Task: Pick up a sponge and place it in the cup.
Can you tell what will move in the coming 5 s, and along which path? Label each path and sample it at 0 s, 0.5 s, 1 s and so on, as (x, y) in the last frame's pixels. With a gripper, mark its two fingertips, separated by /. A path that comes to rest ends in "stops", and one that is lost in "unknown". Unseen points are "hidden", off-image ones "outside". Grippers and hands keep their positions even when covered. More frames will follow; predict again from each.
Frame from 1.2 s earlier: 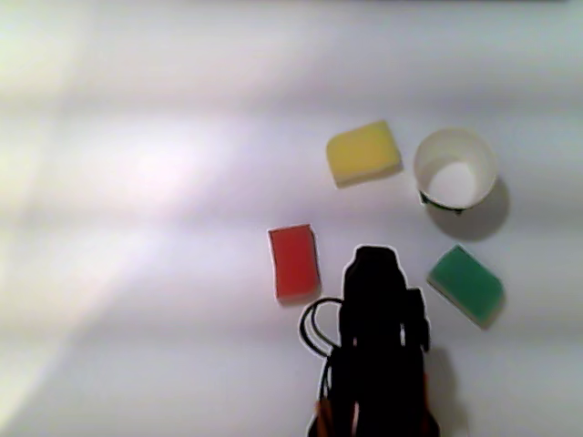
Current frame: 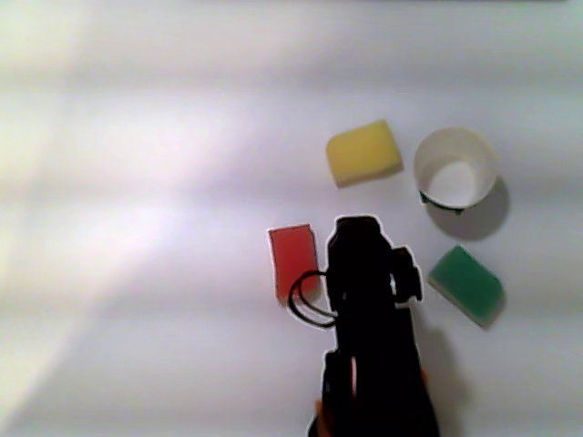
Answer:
red sponge: (294, 264) (294, 264) (294, 264) (294, 264) (294, 264) (289, 265) (286, 255) (286, 239) (308, 198) (388, 142) (442, 120)
black robot gripper: (355, 231)/(357, 239) (319, 212)/(322, 221) (282, 214)/(288, 225) (278, 226)/(301, 263) (268, 234)/(304, 278) (271, 244)/(300, 280) (274, 238)/(296, 270) (276, 223)/(295, 255) (300, 182)/(316, 214) (381, 127)/(395, 159) (435, 106)/(448, 137)

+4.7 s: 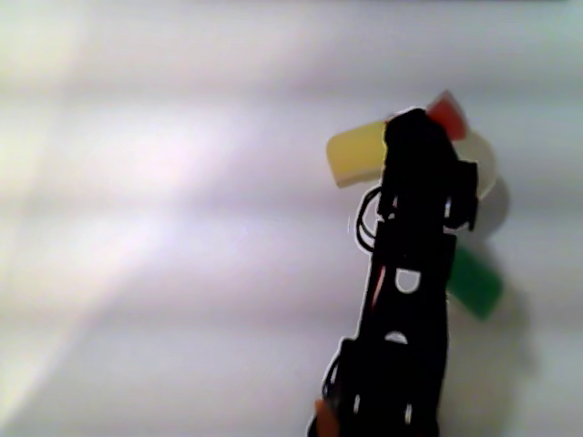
red sponge: (426, 126) (453, 117) (454, 154) (455, 162) stops
black robot gripper: (420, 112)/(433, 143) (445, 102)/(458, 134) (445, 106)/(454, 154) (421, 109)/(427, 155) (383, 130)/(393, 175) (372, 159)/(382, 195) (368, 189)/(377, 215) (368, 215)/(374, 233) (370, 239)/(372, 250) (372, 254)/(372, 260) (372, 254)/(372, 260)

